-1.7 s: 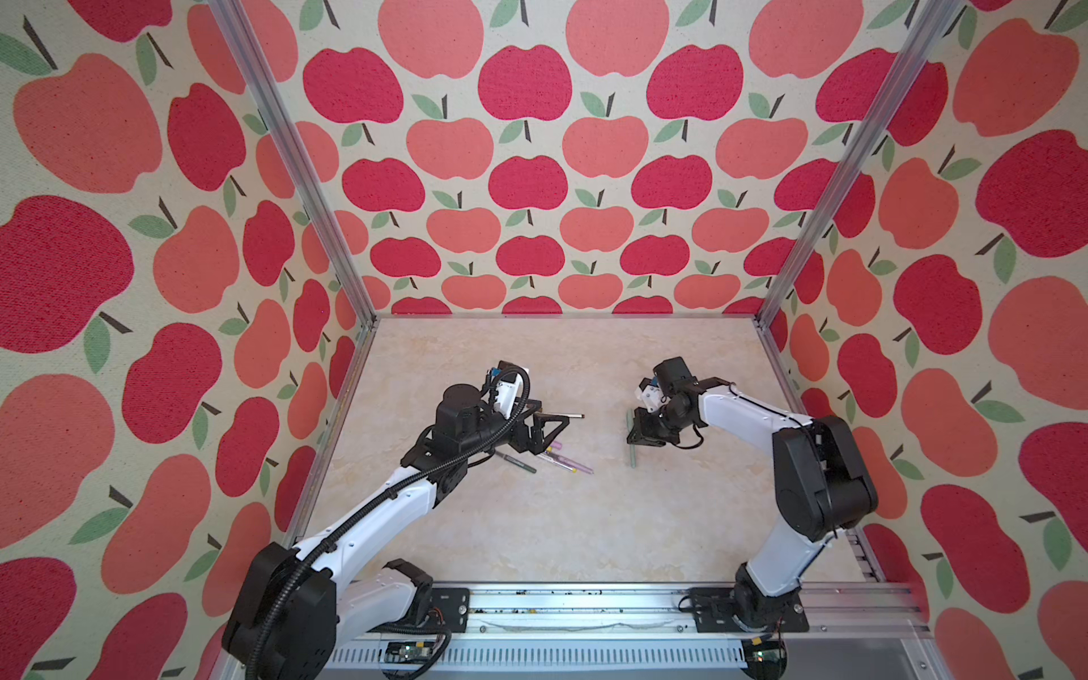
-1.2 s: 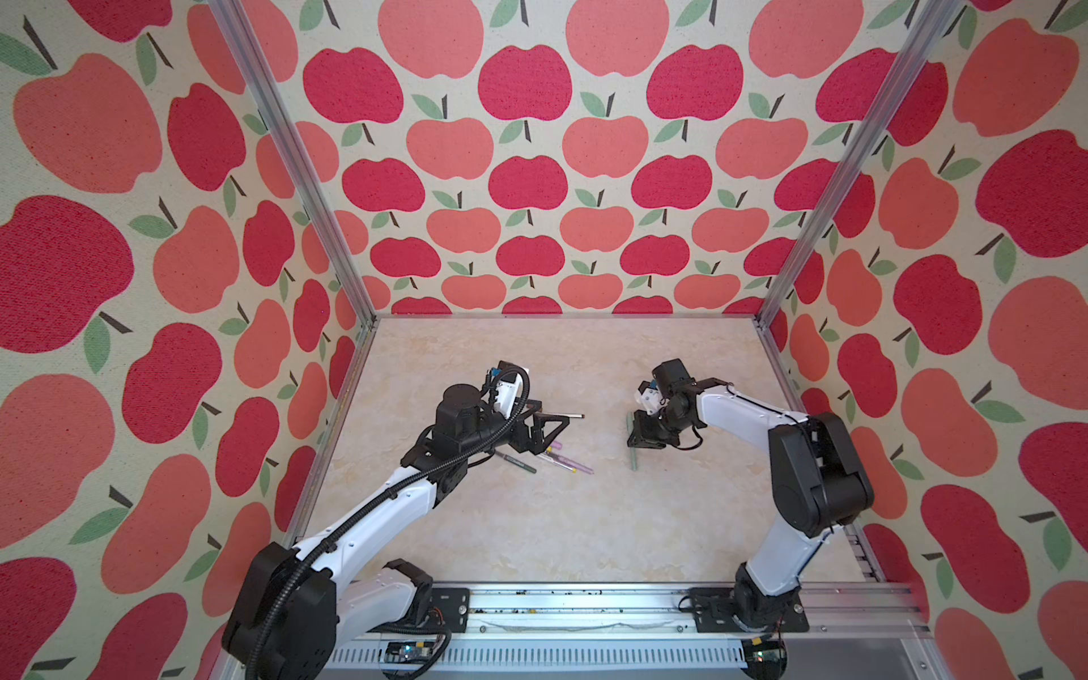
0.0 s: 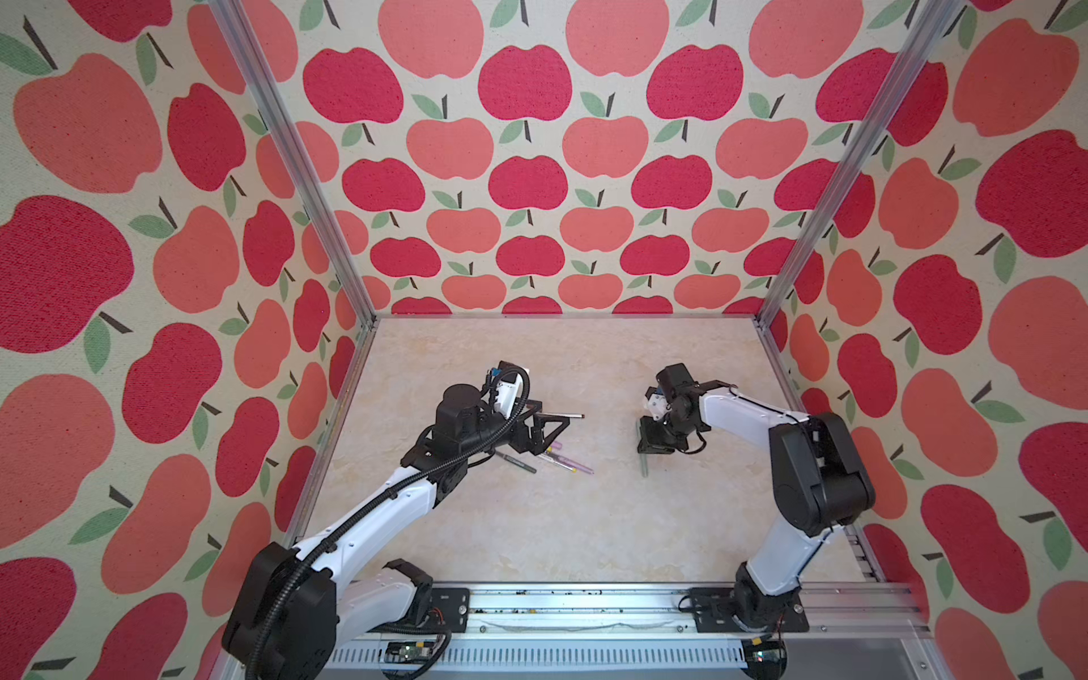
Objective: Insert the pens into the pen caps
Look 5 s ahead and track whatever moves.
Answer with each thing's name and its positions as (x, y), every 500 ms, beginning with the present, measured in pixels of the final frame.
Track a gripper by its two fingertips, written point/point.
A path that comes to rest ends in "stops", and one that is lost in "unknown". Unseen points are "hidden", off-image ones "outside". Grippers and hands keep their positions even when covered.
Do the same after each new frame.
left gripper: (568, 420)/(541, 405) (568, 420)/(541, 405) (568, 420)/(541, 405) (568, 420)/(541, 405) (568, 420)/(541, 405) (568, 420)/(541, 405) (568, 420)/(541, 405) (551, 412)/(526, 403) (509, 397)/(486, 399) (479, 400)/(453, 397) (478, 405)/(452, 399)
right gripper: (637, 450)/(646, 447) (637, 451)/(647, 449) (637, 452)/(648, 450) (637, 449)/(649, 449) (635, 440)/(649, 440) (632, 435)/(649, 435) (630, 433)/(648, 433) (621, 419)/(638, 422) (594, 397)/(607, 405) (554, 400)/(568, 409) (545, 409)/(559, 418)

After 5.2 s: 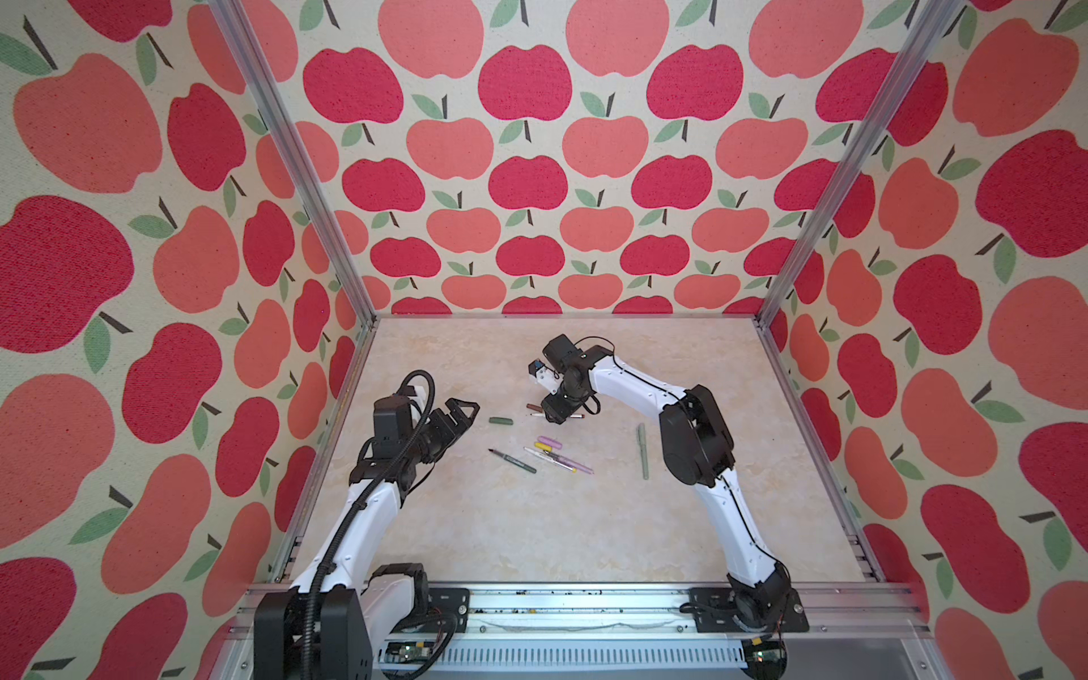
white pen: (559, 416) (559, 416) (557, 425) (555, 414) (559, 386) (569, 378) (567, 375) (564, 373) (560, 375) (553, 381) (540, 388)
left gripper: (478, 405)/(452, 399) (478, 405)/(452, 399) (477, 402)/(451, 398) (484, 401)/(459, 398) (515, 403)/(490, 401) (551, 401)/(528, 397) (563, 391)/(544, 386) (569, 388)/(554, 383) (570, 388)/(557, 383) (561, 393)/(552, 388) (547, 400)/(540, 395)
right gripper: (544, 413)/(558, 422) (542, 416)/(556, 425) (545, 423)/(556, 430) (547, 410)/(555, 416) (553, 379)/(560, 383) (564, 368)/(570, 372) (561, 365)/(568, 368) (559, 364)/(566, 366) (558, 365)/(566, 368) (559, 367)/(570, 373) (558, 366)/(572, 374)

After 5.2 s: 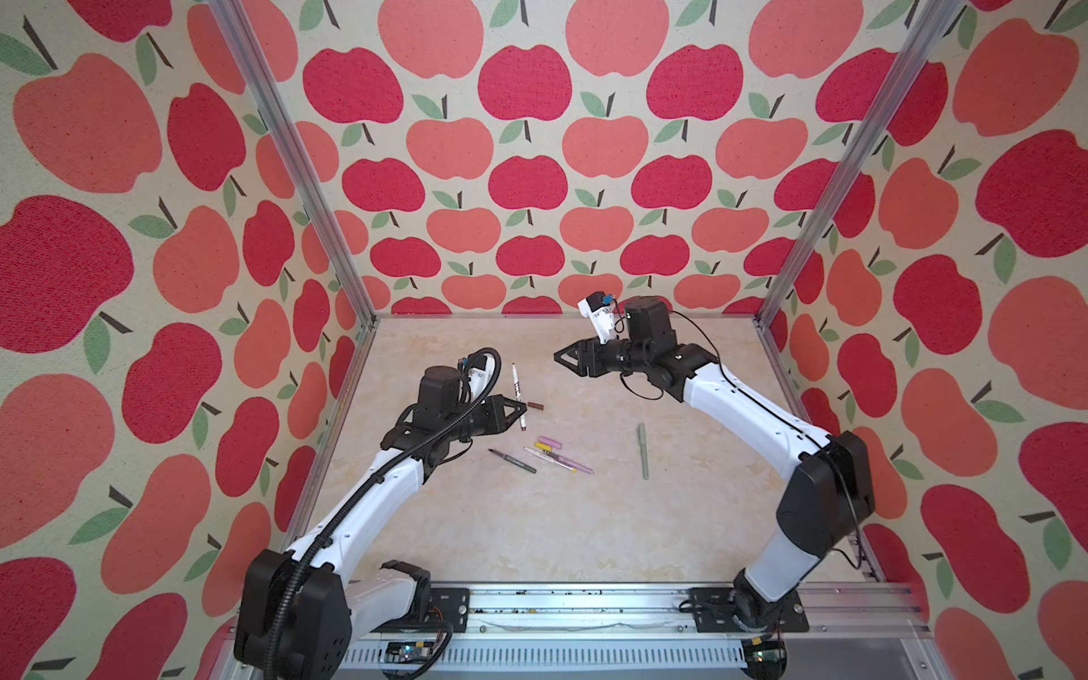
white pen: (519, 396) (494, 412) (477, 423) (476, 423) (477, 425) (478, 425) (478, 425) (477, 423) (476, 423) (477, 423) (499, 425)
left gripper: (527, 408)/(519, 403) (504, 424)/(495, 419) (488, 435)/(479, 430) (486, 435)/(478, 430) (488, 435)/(479, 430) (488, 435)/(479, 430) (488, 435)/(479, 430) (486, 435)/(478, 429) (487, 433)/(478, 429) (488, 433)/(479, 430) (507, 435)/(499, 430)
right gripper: (554, 355)/(568, 365) (530, 380)/(545, 385) (511, 397)/(529, 400) (509, 401)/(530, 408) (514, 403)/(534, 410) (523, 396)/(540, 402) (530, 401)/(541, 399) (533, 404)/(544, 402) (536, 406)/(546, 406) (538, 410)/(547, 412) (549, 399)/(557, 400)

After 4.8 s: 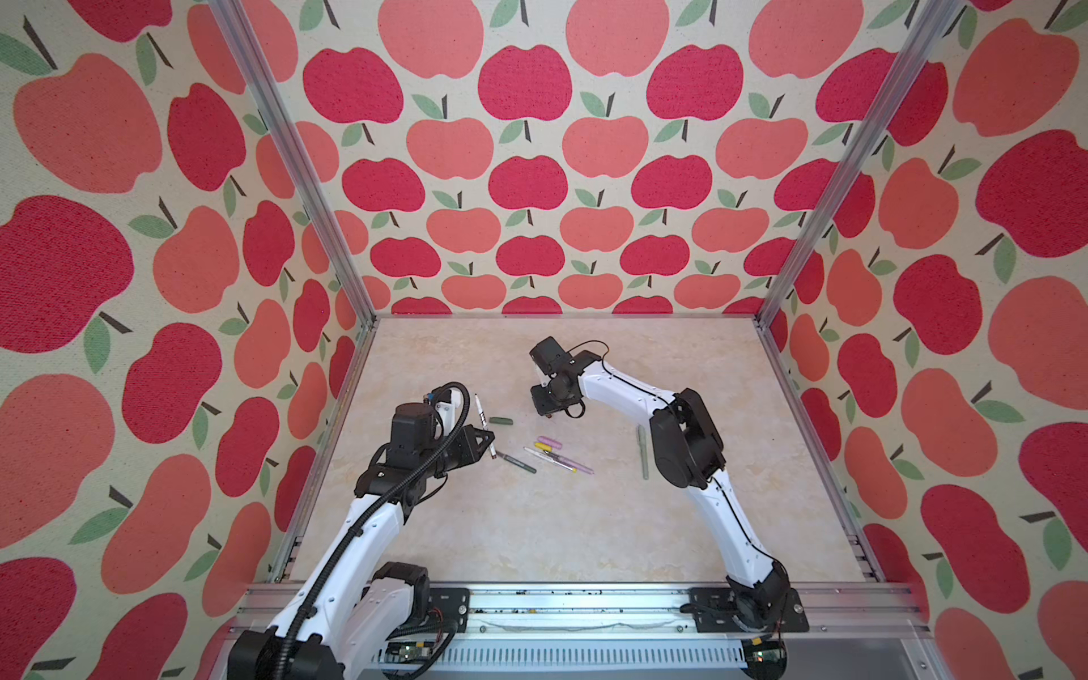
white pen: (486, 425) (519, 424) (544, 421) (554, 418) stops
brown pen cap: hidden (575, 369) (567, 369) (559, 366) (554, 366) (551, 370) stops
left gripper: (495, 435)/(486, 430) (525, 435)/(518, 430) (549, 433)/(543, 428) (559, 430)/(552, 425) stops
right gripper: (541, 413)/(549, 413) (562, 377)/(569, 380) (564, 361)/(569, 366) (554, 357)/(559, 362) (549, 357)/(554, 362) (546, 361)/(551, 366) stops

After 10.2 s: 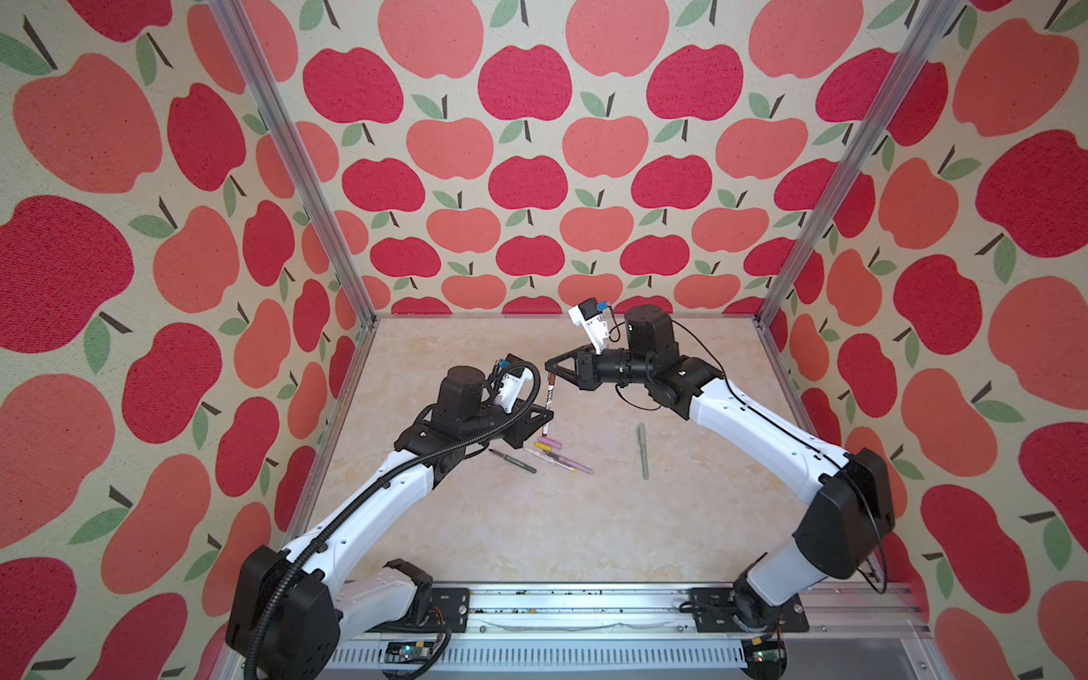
white pen: (549, 406) (548, 401) (548, 400) (549, 402) (548, 403) (544, 398) (540, 385) (545, 387) (546, 388) (559, 391) (575, 395)
brown pen cap: (551, 376) (551, 371) (551, 370) (551, 371) (550, 372) (545, 368) (536, 356) (541, 358) (542, 357) (556, 361) (573, 366)
left gripper: (554, 415)/(546, 410) (553, 410)/(545, 405) (553, 409)/(544, 404) (554, 410)/(545, 405) (554, 411)/(545, 406) (549, 407)/(541, 402) (545, 396)/(537, 391) (551, 398)/(543, 392) (552, 398)/(544, 393) (554, 401)/(539, 392) (555, 405)/(534, 391)
right gripper: (544, 364)/(552, 369) (544, 360)/(551, 364) (544, 360)/(551, 363) (545, 362)/(552, 365) (545, 364)/(552, 369) (543, 371)/(551, 378) (539, 391)/(551, 393) (542, 381)/(552, 389) (540, 380)/(548, 385) (552, 385)/(560, 388) (568, 390)/(577, 393)

